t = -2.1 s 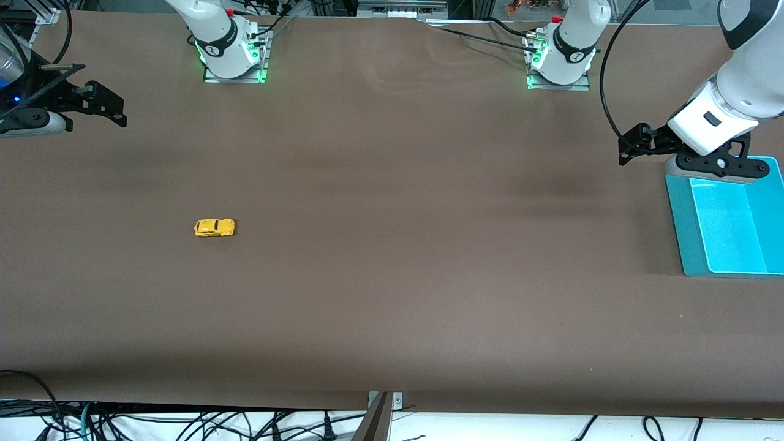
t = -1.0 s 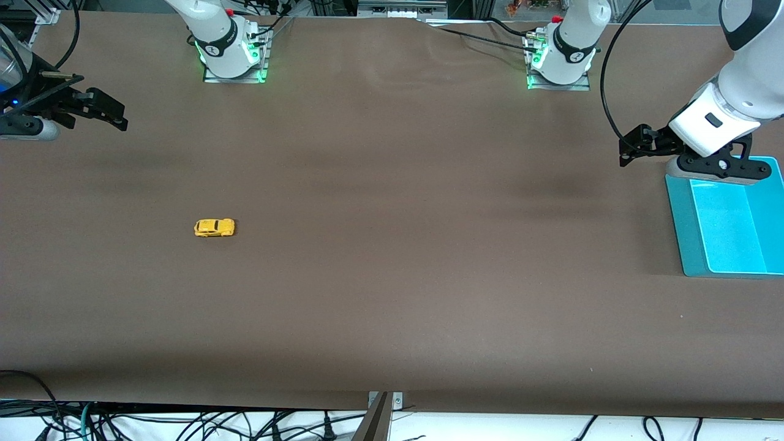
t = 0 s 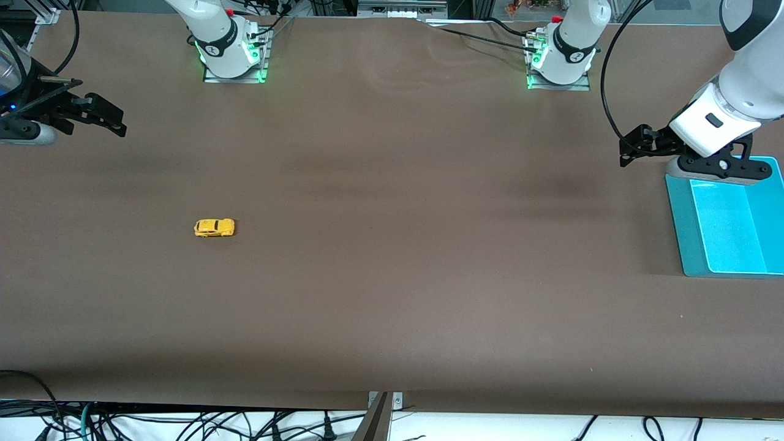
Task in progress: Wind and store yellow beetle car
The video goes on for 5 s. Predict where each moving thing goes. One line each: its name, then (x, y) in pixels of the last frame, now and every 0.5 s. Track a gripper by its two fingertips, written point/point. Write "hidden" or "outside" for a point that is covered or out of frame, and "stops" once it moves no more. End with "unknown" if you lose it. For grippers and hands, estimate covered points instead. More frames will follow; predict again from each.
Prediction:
yellow beetle toy car: (214, 228) (214, 228) (214, 228) (214, 228) (214, 228) (214, 228) (214, 228) (214, 228) (214, 228) (227, 224) (261, 213)
robot's right gripper: (74, 130)/(122, 132) (73, 131)/(122, 132) (73, 131)/(122, 132) (73, 133)/(121, 134) (107, 165)/(149, 163) (147, 211)/(179, 191) (184, 227)/(202, 198) (201, 235)/(209, 205) (212, 239)/(217, 213) (228, 231)/(230, 217) (265, 220)/(267, 206)

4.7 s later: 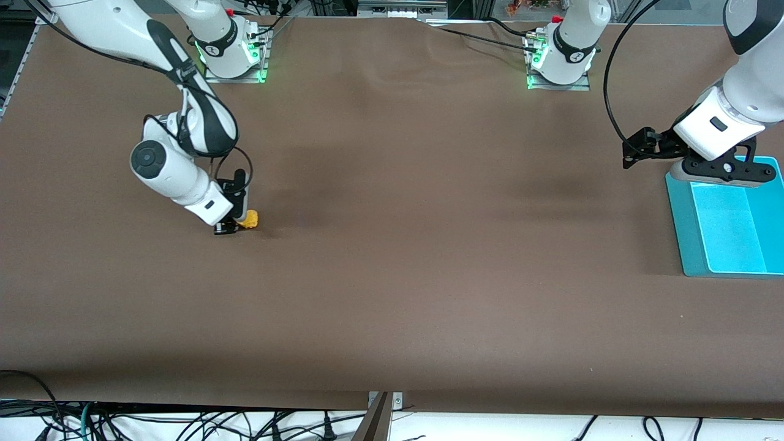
yellow beetle toy car: (239, 221) (276, 209) (263, 212) (249, 215) (205, 219) (185, 221) (183, 221) (241, 217) (383, 212) (529, 206) (650, 202)
robot's right gripper: (240, 228)/(241, 213) (277, 216)/(279, 201) (273, 218)/(274, 204) (253, 222)/(254, 208) (205, 229)/(206, 215) (176, 229)/(178, 216) (176, 229)/(178, 215) (178, 239)/(180, 209) (143, 241)/(146, 204) (115, 229)/(131, 191) (96, 217)/(122, 180)

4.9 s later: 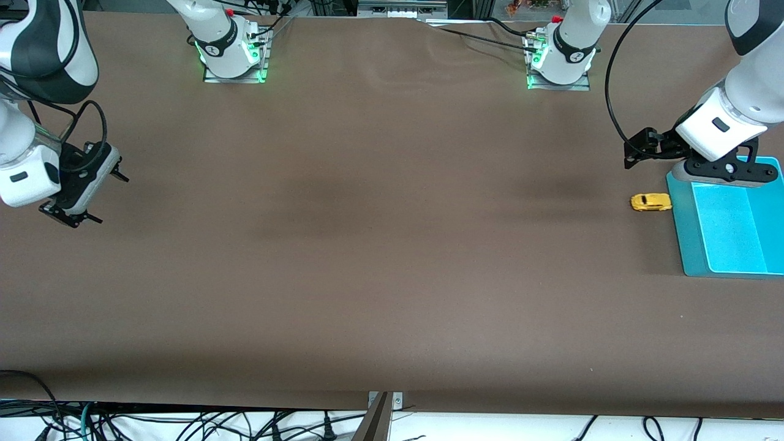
yellow beetle toy car: (650, 202) (647, 202) (646, 202) (646, 202) (646, 202) (646, 202) (646, 202) (645, 201) (645, 199) (682, 192) (739, 183)
robot's left gripper: (628, 163)/(675, 168) (628, 157)/(674, 162) (638, 155)/(680, 164) (660, 148)/(691, 168) (658, 154)/(681, 180) (648, 176)/(660, 206) (647, 185)/(655, 214) (643, 192)/(647, 212) (640, 194)/(642, 209) (679, 181)/(682, 199) (741, 176)/(743, 193)
robot's right gripper: (99, 219)/(123, 182) (81, 203)/(117, 171) (81, 167)/(126, 151) (88, 146)/(134, 140) (87, 146)/(133, 141) (74, 142)/(123, 137) stops

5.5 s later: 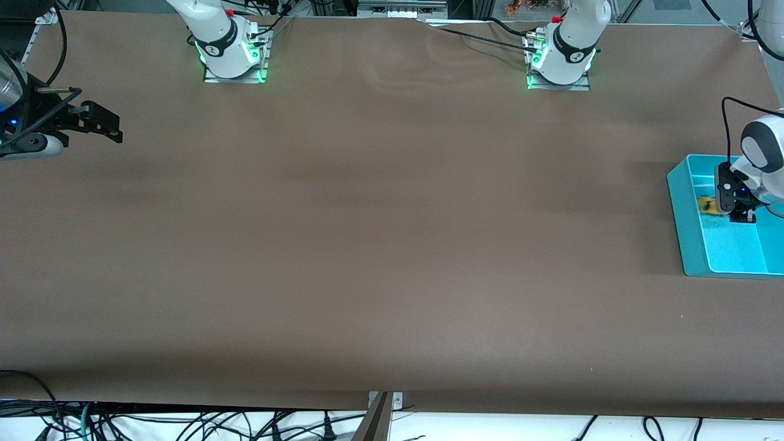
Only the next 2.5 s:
robot's left gripper: (723, 195)/(725, 214) (733, 181)/(738, 212) (731, 147)/(761, 174) (682, 158)/(722, 179) (630, 154)/(675, 164) (634, 161)/(681, 169)

